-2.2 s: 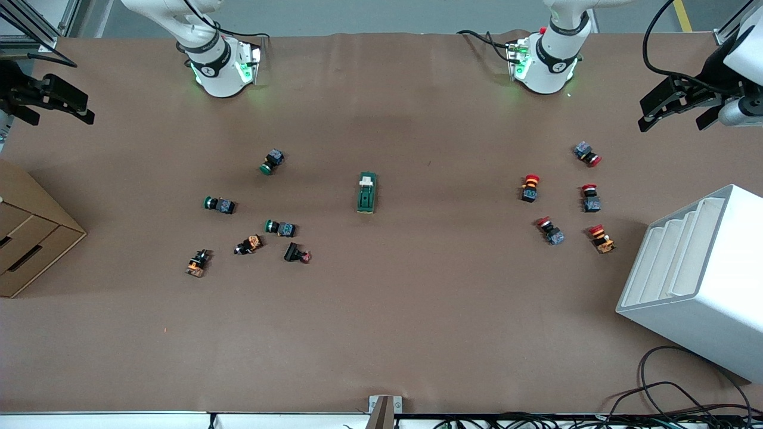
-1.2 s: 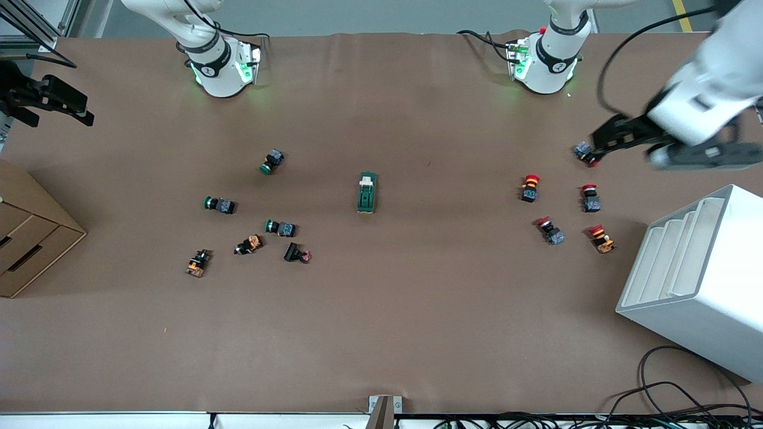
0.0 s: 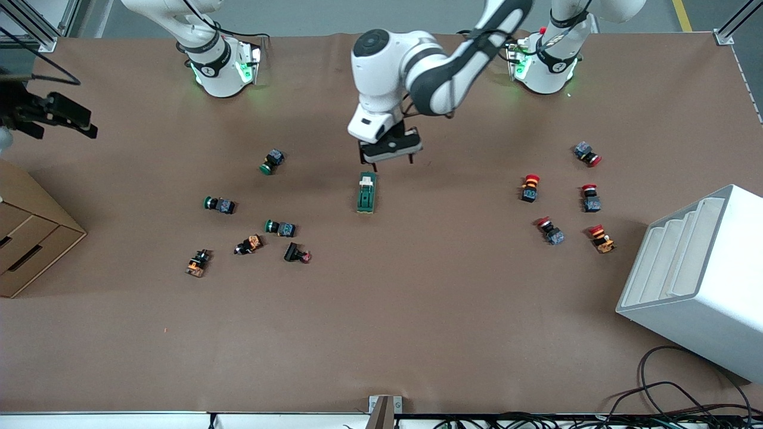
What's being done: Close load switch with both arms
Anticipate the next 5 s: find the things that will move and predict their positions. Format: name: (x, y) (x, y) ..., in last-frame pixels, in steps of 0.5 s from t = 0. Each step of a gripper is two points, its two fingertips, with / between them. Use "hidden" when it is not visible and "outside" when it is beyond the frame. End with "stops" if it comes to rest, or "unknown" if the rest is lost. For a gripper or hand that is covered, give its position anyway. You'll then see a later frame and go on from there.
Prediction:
robot's left gripper: (375, 169)/(407, 161) (352, 164)/(382, 160) (350, 170)/(379, 169) (355, 176)/(384, 175) (350, 185)/(379, 186) (354, 191)/(383, 193) stops
robot's right gripper: (44, 134)/(94, 134) (57, 148)/(105, 148) (111, 154)/(152, 162) (182, 160)/(218, 176) (258, 170)/(290, 191) (308, 181)/(336, 198) (341, 183)/(368, 196) (348, 185)/(374, 197) (359, 180)/(383, 192) (365, 178)/(389, 190) (366, 181)/(389, 193)

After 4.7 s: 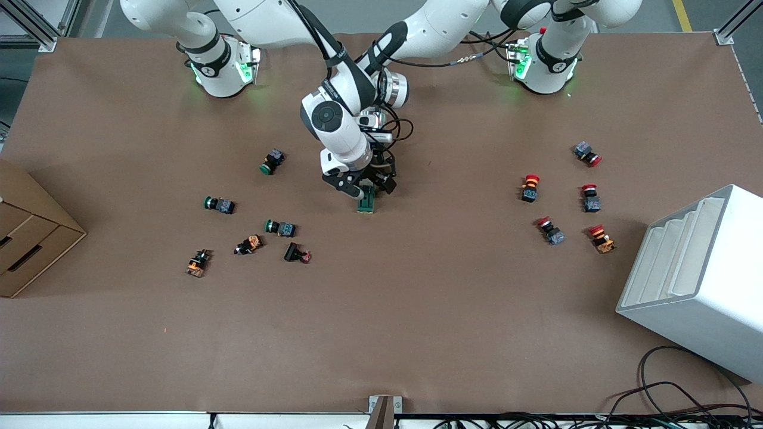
white load switch lever: (366, 182) (366, 185) hidden hidden hidden hidden hidden hidden (365, 207) stops
robot's right gripper: (366, 179)/(389, 191) (366, 182)/(389, 195) (364, 193)/(386, 208) (363, 201)/(385, 217) (363, 202)/(385, 218) (364, 207)/(386, 223) (363, 211)/(384, 227) (361, 214)/(383, 229) (348, 227)/(371, 242) (277, 246)/(306, 257) (174, 236)/(208, 237)

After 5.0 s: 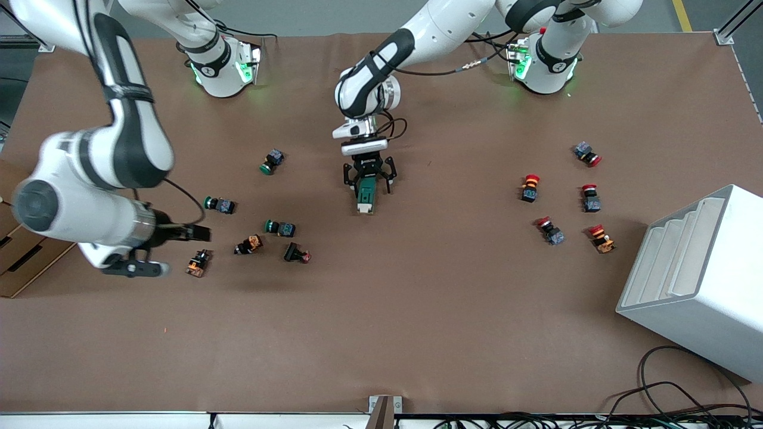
robot's left gripper: (359, 198)/(388, 193) (356, 213)/(387, 201) (424, 236)/(459, 216) (519, 233)/(563, 214) (522, 217)/(568, 202) (525, 213)/(573, 201) (519, 220)/(567, 208) (531, 218)/(580, 207) (613, 191)/(666, 185) (617, 169)/(672, 168) (628, 153)/(684, 151)
robot's right gripper: (175, 236)/(210, 238) (102, 209)/(143, 210) (77, 205)/(121, 204) (64, 205)/(110, 203) (57, 190)/(103, 189) (44, 173)/(94, 172) (42, 152)/(92, 150) (39, 134)/(90, 132) (40, 125)/(90, 123) stops

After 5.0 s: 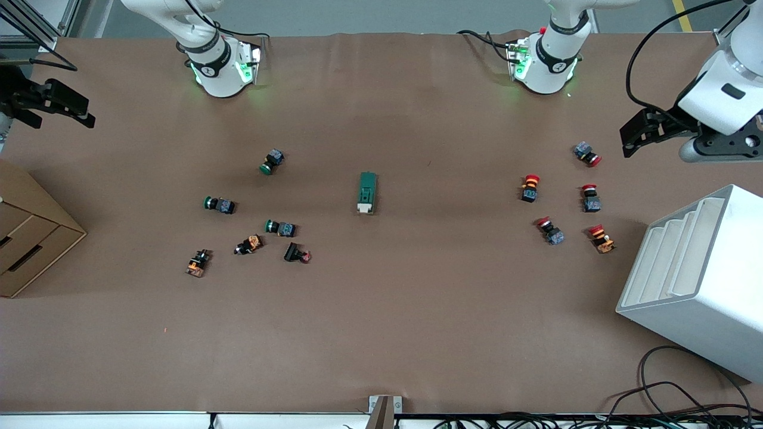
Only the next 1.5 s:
robot's left gripper: (628, 153)/(684, 152) (635, 138)/(688, 136) (636, 130)/(688, 129) (633, 130)/(685, 129)

